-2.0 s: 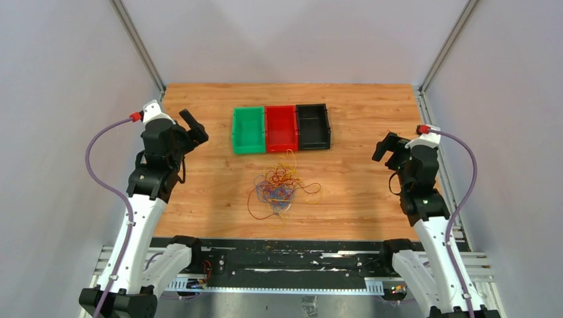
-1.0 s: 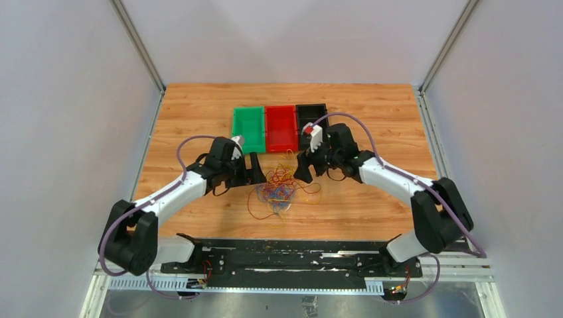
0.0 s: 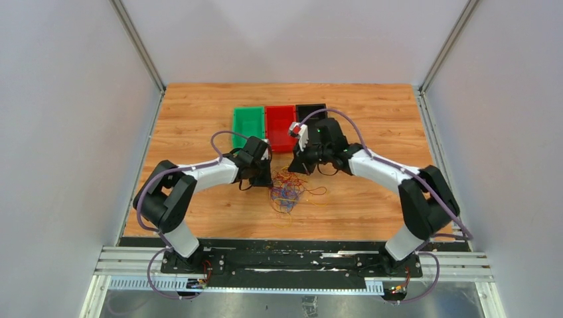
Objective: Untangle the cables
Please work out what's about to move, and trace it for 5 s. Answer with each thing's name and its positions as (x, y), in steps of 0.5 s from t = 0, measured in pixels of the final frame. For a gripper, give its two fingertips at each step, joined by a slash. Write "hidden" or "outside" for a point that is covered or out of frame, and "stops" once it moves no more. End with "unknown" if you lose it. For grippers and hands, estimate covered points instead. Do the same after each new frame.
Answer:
yellow cable: (289, 182) (306, 162) (412, 134) (354, 129) (317, 124) (310, 122) stops
yellow cable: (289, 185) (279, 183) (261, 178) stops
yellow cable: (294, 191) (288, 193) (276, 191) stops
red cable: (291, 187) (276, 183) (251, 188) (251, 188) (251, 188) (251, 188) (251, 188) (251, 188) (251, 188) (251, 189) (255, 188)
blue cable: (286, 196) (267, 190) (245, 195) stops
robot's left gripper: (271, 185)/(272, 185) (248, 182)/(248, 182) (225, 190)/(226, 190) (225, 185)/(237, 184) (211, 171)/(238, 167) (209, 172)/(236, 169) (210, 175)/(237, 171) (211, 176)/(238, 171) (212, 177)/(239, 172) (227, 181)/(252, 178) (245, 185)/(253, 184)
robot's right gripper: (288, 169)/(288, 169) (350, 128)/(350, 128) (428, 121)/(428, 121) (375, 101)/(375, 101) (326, 90)/(326, 90) (316, 98)/(316, 98) (314, 115)/(314, 115) (308, 127)/(308, 127) (308, 119)/(314, 118) (297, 126)/(318, 120) (273, 156)/(290, 148)

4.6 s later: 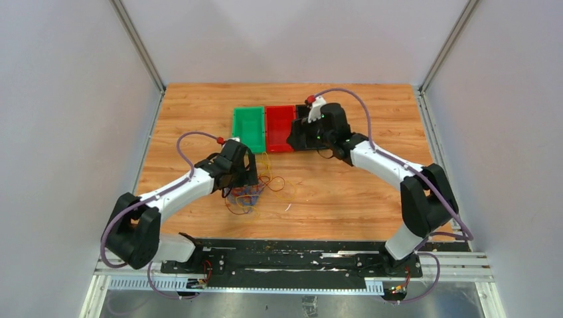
yellow cable: (260, 178) (266, 178) (271, 178) (273, 178) (275, 176) (290, 166) (326, 159) (348, 155) (343, 149) (303, 164) (294, 172)
yellow cable: (276, 191) (278, 190) (281, 189) (281, 189) (282, 187) (298, 183) (313, 180) (315, 178) (312, 178) (299, 186) (298, 186)
red cable: (251, 189) (257, 187) (263, 185) (263, 185) (262, 185) (256, 184) (257, 183) (262, 183) (265, 184) (259, 188) (257, 188)
robot's left gripper: (231, 183)/(255, 180) (250, 184)/(251, 184) (256, 181)/(256, 181) (256, 180)/(257, 180) (255, 180)/(255, 180) (236, 183)/(236, 183) (223, 185)/(224, 185) (222, 187)/(223, 187) (234, 186)/(242, 186) (241, 162)/(262, 165) (276, 153)/(291, 161)
robot's right gripper: (287, 141)/(306, 133) (272, 156)/(289, 149) (269, 160)/(284, 153) (274, 163)/(284, 157) (282, 163)/(282, 162) (304, 149)/(304, 149) (370, 138)/(370, 138) (428, 126)/(428, 126) (375, 106)/(375, 106) (309, 134)/(309, 134) (295, 148)/(295, 148)

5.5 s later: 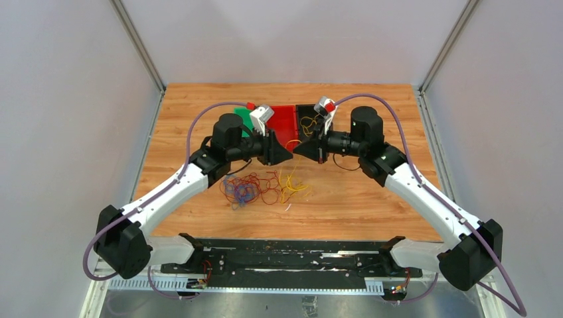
yellow cable: (293, 173) (286, 167) (283, 164) (280, 160) (276, 156) (238, 165) (239, 139) (241, 114) (238, 99) (235, 104) (253, 117)
yellow cable: (298, 186) (292, 186) (290, 185) (290, 184) (303, 173) (296, 183) stops
robot's left gripper: (290, 153)/(293, 156) (282, 145)/(282, 145) (278, 147)/(278, 147) (254, 145)/(254, 145) (209, 150)/(209, 150) (205, 150)/(206, 150) (229, 102)/(229, 102) (214, 50)/(214, 50) (225, 38)/(225, 38) (215, 47)/(215, 47) (217, 116)/(235, 114)
robot's right gripper: (293, 150)/(293, 150) (293, 169)/(301, 154) (297, 184)/(301, 161) (299, 169)/(299, 169) (369, 140)/(369, 140) (386, 128)/(386, 128) (318, 159)/(329, 148) (294, 169)/(304, 146) (244, 168)/(250, 140) (239, 145)/(240, 143) (284, 84)/(284, 84)

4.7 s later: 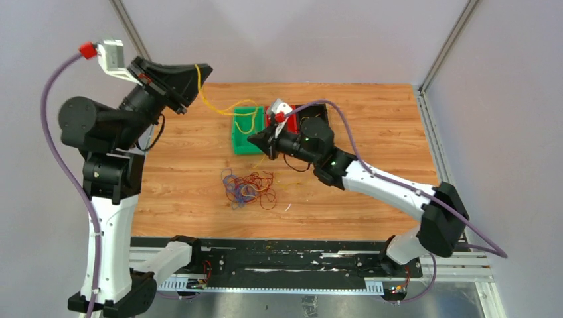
yellow cable: (233, 112) (273, 121) (300, 124) (306, 116) (386, 70) (368, 90) (332, 108) (322, 97) (321, 93) (318, 103) (315, 114)
yellow cable: (295, 185) (300, 188) (304, 190) stops
robot's left gripper: (210, 63)/(211, 64) (238, 150)/(254, 146) (276, 160)/(286, 178) (288, 164)/(290, 169) (277, 179)/(277, 179) (266, 169)/(281, 181) (233, 153)/(257, 158) (216, 159)/(243, 160) stops
robot's right gripper: (248, 136)/(248, 136) (295, 60)/(295, 60) (286, 72)/(286, 72) (288, 63)/(288, 63) (393, 15)/(393, 15) (380, 41)/(380, 41) (322, 62)/(322, 62) (318, 29)/(318, 29) (317, 28)/(317, 28) (315, 38)/(315, 38) (314, 63)/(314, 63)

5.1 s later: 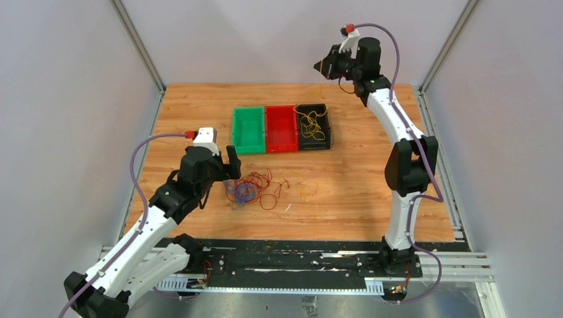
robot's right gripper: (314, 66)/(314, 66) (321, 76)/(321, 76) (324, 86)/(324, 86) (319, 95)/(319, 95) (321, 99)/(321, 99) (320, 101)/(320, 101) (311, 107)/(311, 107) (313, 117)/(313, 117) (313, 120)/(314, 120) (309, 119)/(314, 116) (308, 113)/(315, 110)

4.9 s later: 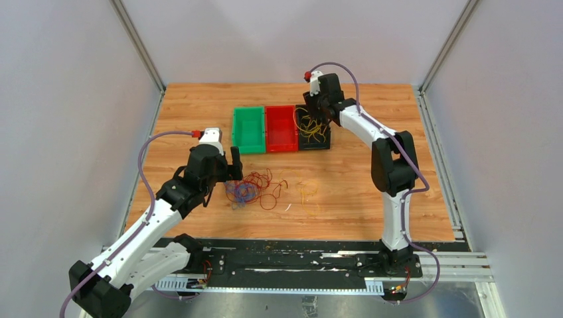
yellow cable: (306, 191) (306, 191) (306, 191) (306, 191) (306, 191) (306, 191) (306, 191) (306, 191) (306, 191) hidden (315, 139)
robot's left gripper: (215, 164)/(241, 164) (215, 164)/(241, 164) (215, 164)/(241, 164) (215, 164)/(241, 164) (215, 164)/(242, 164) (215, 164)/(242, 164) (218, 165)/(244, 165) (231, 169)/(255, 170) (227, 173)/(252, 173) stops
robot's right gripper: (308, 113)/(315, 110) (308, 113)/(315, 110) (303, 115)/(310, 112) (309, 118)/(309, 118) (321, 118)/(321, 118) (316, 119)/(317, 119) (309, 107)/(330, 98) (307, 183)/(328, 175) (295, 201)/(309, 192) (305, 185)/(305, 185) (324, 133)/(324, 133)

